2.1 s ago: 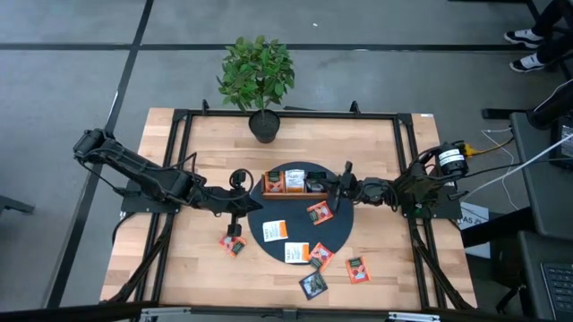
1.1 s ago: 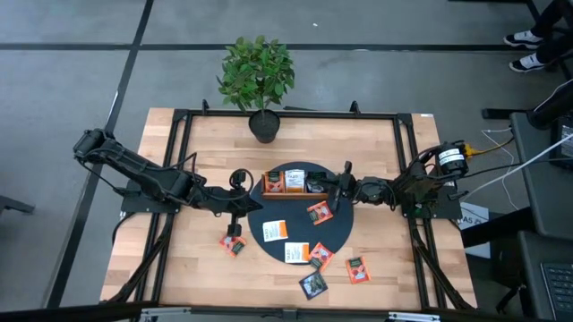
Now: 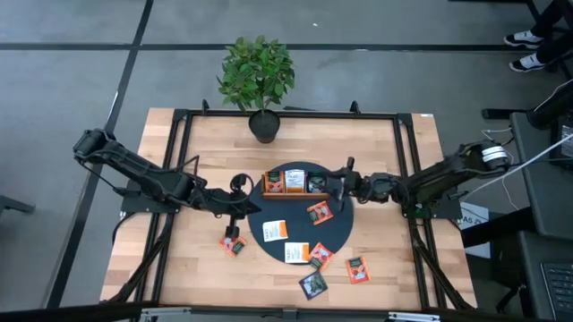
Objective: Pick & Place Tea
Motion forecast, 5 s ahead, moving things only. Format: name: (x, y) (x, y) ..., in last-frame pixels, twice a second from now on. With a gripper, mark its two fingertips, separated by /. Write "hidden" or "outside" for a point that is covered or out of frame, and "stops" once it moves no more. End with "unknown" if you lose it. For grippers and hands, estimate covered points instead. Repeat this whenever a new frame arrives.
robot's left gripper: (262, 210)/(261, 210) (262, 212)/(262, 212) (266, 212)/(266, 213) (259, 226)/(259, 226) (259, 230)/(259, 231) (259, 227)/(260, 231) (260, 224)/(262, 227) (262, 226)/(265, 229) (264, 229)/(266, 232) (262, 229)/(264, 231) (261, 224)/(264, 229)
robot's right gripper: (317, 185)/(320, 175) (310, 190)/(310, 190) (305, 214)/(305, 214) (287, 229)/(287, 229) stops

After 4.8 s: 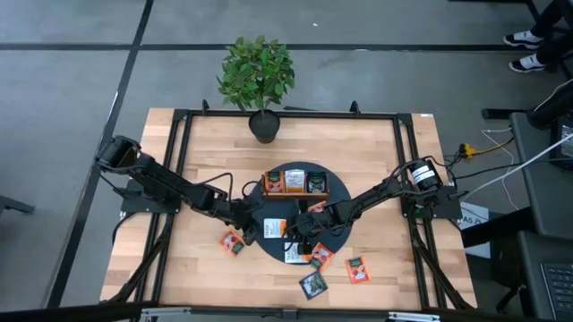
white and orange tea packet: (275, 229) (275, 229) (275, 229) (276, 228) (277, 228) (276, 231) (274, 231) (273, 227) (273, 224) (282, 220) (292, 216)
robot's left gripper: (261, 227)/(263, 231) (260, 223)/(265, 229) (263, 223)/(268, 228) (266, 227)/(271, 232) (270, 231)/(272, 234) (270, 235)/(270, 235) (269, 236)/(269, 236) (266, 230)/(266, 230) (264, 225)/(264, 226) (271, 222)/(271, 222) (281, 215)/(281, 215)
robot's right gripper: (286, 231)/(286, 230) (286, 231)/(286, 230) (286, 231)/(286, 231) (286, 231)/(286, 231) (286, 231)/(286, 230) (285, 231)/(285, 230) (286, 232)/(286, 228) (288, 232)/(288, 227) (303, 224)/(303, 219) stops

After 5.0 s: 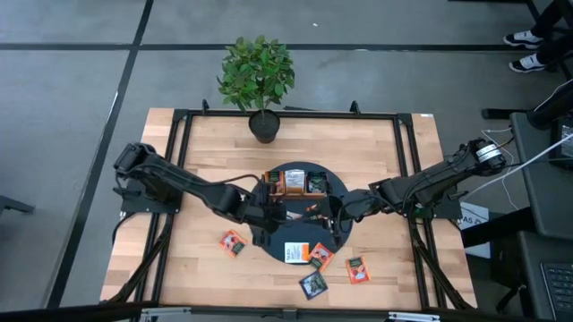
white and orange tea packet: (292, 216) (298, 210) (298, 209) (302, 208) (303, 207) (304, 207) (304, 207) (301, 205) (299, 194) (300, 182) (299, 177)
robot's left gripper: (281, 215)/(281, 215) (285, 210)/(285, 210) (287, 210)/(287, 210) (290, 207)/(290, 207) (290, 207)/(290, 207) (291, 207)/(291, 207) (291, 209)/(291, 211) (274, 206)/(273, 210) (258, 207)/(258, 207) stops
robot's right gripper: (303, 222)/(302, 217) (299, 215)/(299, 203) (294, 212)/(294, 200) (294, 214)/(294, 204) (293, 213)/(293, 205) (293, 209)/(293, 209) (293, 209)/(293, 209) (296, 205)/(296, 205) (296, 193)/(296, 193) (302, 178)/(302, 178) (297, 179)/(297, 179)

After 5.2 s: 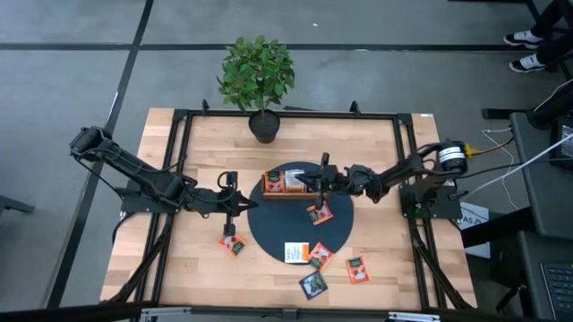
robot's left gripper: (259, 205)/(259, 205) (259, 205)/(259, 205) (259, 205)/(259, 205) (259, 205)/(259, 205) (259, 205)/(259, 205) (259, 205)/(259, 205) (259, 206)/(259, 207) (259, 208)/(259, 209) (259, 210)/(259, 211) (262, 209)/(262, 210) (279, 214)/(279, 218)
robot's right gripper: (295, 177)/(295, 177) (291, 178)/(291, 178) (291, 178)/(291, 178) (291, 180)/(291, 179) (290, 184)/(291, 180) (290, 184)/(291, 177) (295, 191)/(295, 186) (300, 209)/(300, 209) (304, 224)/(304, 224) (318, 217)/(318, 216) (327, 214)/(327, 214)

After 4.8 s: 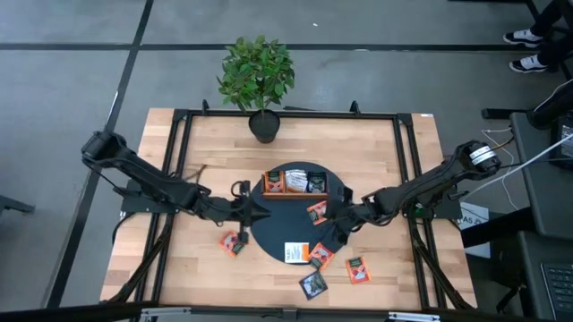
robot's left gripper: (271, 213)/(271, 215) (291, 215)/(291, 220) (300, 221)/(301, 226) (301, 223)/(302, 227) (302, 221)/(306, 227) (302, 217)/(307, 221) (300, 221)/(306, 224) (301, 216)/(307, 219) stops

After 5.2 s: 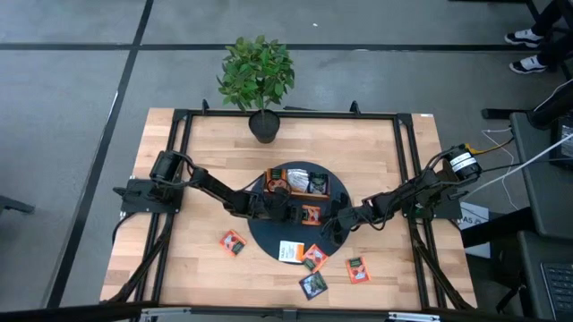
orange tea packet: (310, 215) (310, 216) (312, 219) (309, 216) (292, 211) (276, 200) (274, 187) (275, 179) stops
robot's left gripper: (303, 214)/(306, 214) (304, 214)/(304, 214) (305, 217)/(305, 217) (304, 216)/(304, 216) (284, 208)/(284, 208) (271, 198)/(271, 198) (267, 182)/(267, 182) (270, 175)/(270, 175) (276, 171)/(276, 172) (275, 176)/(275, 176) (275, 177)/(275, 177)

